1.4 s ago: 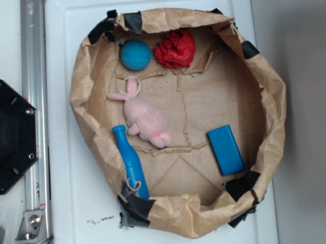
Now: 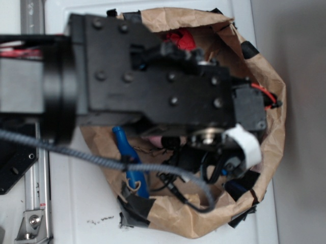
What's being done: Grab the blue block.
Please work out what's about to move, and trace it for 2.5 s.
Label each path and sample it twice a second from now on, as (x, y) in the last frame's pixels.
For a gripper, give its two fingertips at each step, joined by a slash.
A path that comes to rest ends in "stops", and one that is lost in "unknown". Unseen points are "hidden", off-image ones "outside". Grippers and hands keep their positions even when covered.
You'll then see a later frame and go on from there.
blue rectangular block: (226, 150) (226, 150) (224, 161) (237, 163) (218, 161) (209, 134)
robot's right gripper: (244, 117)/(203, 158) (238, 114)/(202, 149) (241, 131)/(208, 163) (253, 139)/(227, 167) (235, 126)/(214, 158) (202, 89)/(187, 131)

